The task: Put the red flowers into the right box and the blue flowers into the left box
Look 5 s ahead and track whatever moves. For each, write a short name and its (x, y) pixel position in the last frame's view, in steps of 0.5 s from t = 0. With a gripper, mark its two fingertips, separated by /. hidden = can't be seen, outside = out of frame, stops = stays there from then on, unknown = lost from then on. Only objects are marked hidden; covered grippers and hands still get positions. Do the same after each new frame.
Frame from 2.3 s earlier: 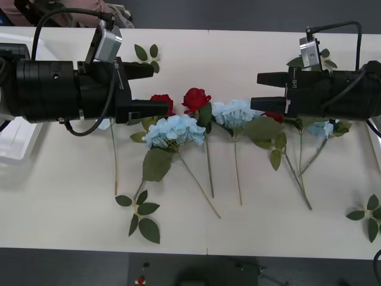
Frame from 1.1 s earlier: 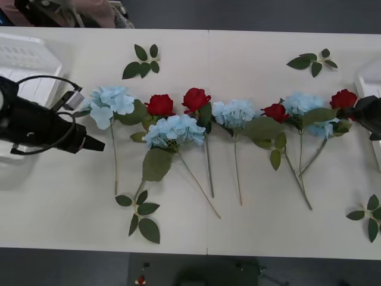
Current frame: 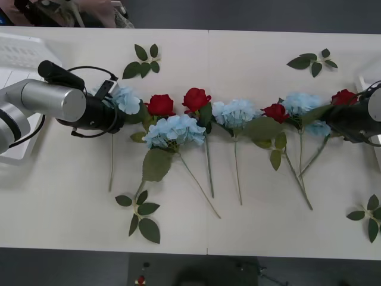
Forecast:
blue hydrangea: (114, 120) (113, 113) (1, 57) (8, 99) stops
blue hydrangea: (305, 126) (305, 126) (304, 126) (307, 123) (307, 123) (307, 123) (307, 123) (306, 122) (307, 118) (325, 93) (320, 50)
red rose: (335, 123) (336, 123) (333, 120) (377, 39) hidden hidden hidden hidden hidden hidden hidden
robot's left gripper: (122, 123)/(113, 120) (108, 112)/(108, 112) outside outside (119, 103)/(94, 96) (153, 119)/(130, 110) (170, 117)/(153, 111) (164, 113)/(156, 110) (167, 110)/(144, 98) (165, 123)/(142, 111) (162, 129)/(151, 120)
robot's right gripper: (321, 120)/(344, 137) (332, 127)/(335, 129) (329, 123)/(329, 123) outside outside outside (348, 122)/(379, 118) (308, 138)/(338, 139) (301, 135)/(315, 135) (316, 124)/(316, 124) (324, 56)/(324, 56)

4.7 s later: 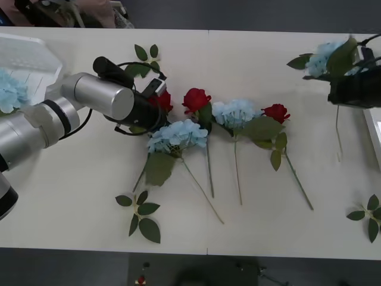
blue hydrangea: (336, 77) (310, 31) (292, 35) (292, 35) (284, 32) (275, 29) (271, 27) (269, 26) (267, 25) (261, 24) (242, 27)
red rose: (151, 126) (148, 127) (146, 127) (143, 124) stops
robot's left gripper: (171, 127)/(148, 115) (154, 130)/(150, 126) (153, 128)/(148, 123) (165, 124)/(145, 105) (160, 95)/(138, 72) (264, 86)/(235, 76) (271, 91)/(241, 81) (273, 86)/(253, 79) (264, 82)/(264, 82) stops
robot's right gripper: (331, 96)/(332, 96) (300, 50)/(300, 50) (280, 56)/(280, 56) (280, 56)/(281, 56) (280, 55)/(281, 55) (263, 46)/(263, 45) (259, 46)/(259, 46) (259, 46)/(259, 46) (256, 47)/(256, 47) (251, 47)/(251, 47) (245, 50)/(256, 39)

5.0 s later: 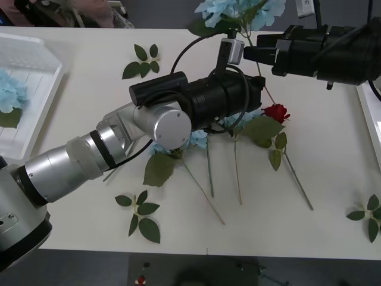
blue hydrangea: (8, 99) (8, 99) (8, 99) (7, 102) (6, 104) stops
blue hydrangea: (240, 133) (240, 133) (240, 133) (238, 134) (236, 136) (233, 137) (231, 140) stops
blue hydrangea: (242, 27) (193, 19) (65, 23) (53, 41) (41, 58) (29, 76) stops
red rose: (142, 123) (142, 123) (142, 123) (142, 123) (142, 123) (142, 123) (142, 123) (142, 123) (143, 125) (147, 123) (165, 97)
red rose: (282, 143) (282, 143) (282, 143) (281, 143) (280, 142) (279, 142) (328, 92) hidden hidden hidden hidden
robot's left gripper: (264, 79)/(264, 79) (210, 70)/(210, 70) (45, 68)/(45, 68) outside outside (53, 72)/(21, 58) (139, 130)/(115, 116) (158, 138)/(138, 120) (155, 124)/(146, 115) (156, 118)/(156, 117) (178, 85)/(178, 84)
robot's right gripper: (245, 50)/(256, 39) (290, 104)/(303, 94) (330, 143)/(354, 125) (304, 161)/(325, 141) (278, 163)/(295, 148) (277, 147)/(278, 146) (292, 126)/(292, 126) outside outside outside (344, 97)/(368, 105)

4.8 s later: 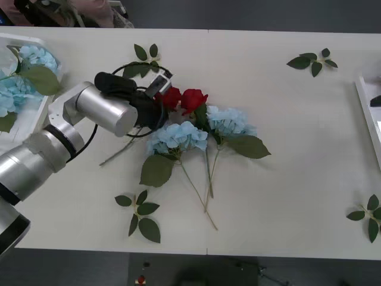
blue hydrangea: (176, 159) (176, 159) (176, 159) (176, 159) (176, 159) (176, 159) (176, 159) (176, 159) (176, 159) (177, 155) (180, 149)
red rose: (149, 117) (190, 67) (231, 18) (229, 16) (229, 14) (229, 14) (234, 16) (329, 35) hidden hidden hidden
robot's left gripper: (161, 110)/(160, 110) outside outside outside outside outside outside (190, 114)/(166, 111) (189, 172)/(165, 171) (196, 164)/(171, 154) (200, 156)/(176, 147)
robot's right gripper: (376, 104)/outside (303, 137)/(328, 148) (254, 111)/(278, 121) (256, 70)/(277, 76) (217, 61)/(235, 63) (217, 53)/(217, 53) (221, 61)/(222, 62) (335, 80)/(335, 80) outside outside outside

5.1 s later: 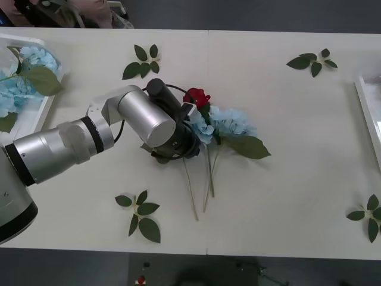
blue hydrangea: (180, 148) (110, 113) (40, 77) hidden (2, 126) hidden hidden hidden hidden hidden (2, 126)
blue hydrangea: (230, 142) (230, 142) (230, 142) (230, 142) (229, 142) (226, 139) (224, 136) (227, 91) (222, 51) (209, 41) (208, 38)
green leaf sprig: (140, 216) (132, 214) (125, 212) stops
robot's left gripper: (197, 152)/(178, 145) (172, 136)/(171, 136) (31, 81)/(31, 81) outside outside (46, 101)/(23, 77) (136, 124)/(116, 115) (164, 134)/(144, 126) (175, 98)/(165, 98) (208, 115)/(193, 101) (213, 103)/(211, 101)
robot's right gripper: outside (310, 123)/(339, 137) (238, 144)/(270, 151) (206, 145)/(234, 152) (207, 144)/(228, 150) (215, 152)/(225, 155) (221, 152)/(221, 152) (236, 99)/(236, 99) (202, 70)/(202, 70) (194, 54)/(194, 54) (193, 55)/(193, 55)

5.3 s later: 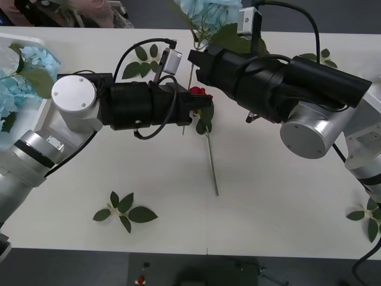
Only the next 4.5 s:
blue hydrangea: (207, 38) (137, 39) hidden (2, 89) (18, 114) (21, 113) (18, 118) (19, 122) (19, 122) hidden
red rose: (204, 125) (204, 125) (204, 125) (204, 125) (204, 125) (204, 125) (214, 118) (345, 48) hidden hidden
robot's left gripper: (210, 100)/(210, 100) (127, 92)/(127, 92) outside outside outside outside (68, 43)/(42, 19) (151, 93)/(135, 72) (170, 129)/(160, 90) (174, 145)/(166, 104)
robot's right gripper: (191, 53)/(195, 54) (188, 72)/(215, 78) (219, 102)/(253, 104) (202, 125)/(233, 121) (193, 130)/(223, 125) (199, 132)/(214, 129) (214, 121)/(214, 121) (344, 55)/(345, 55) outside outside

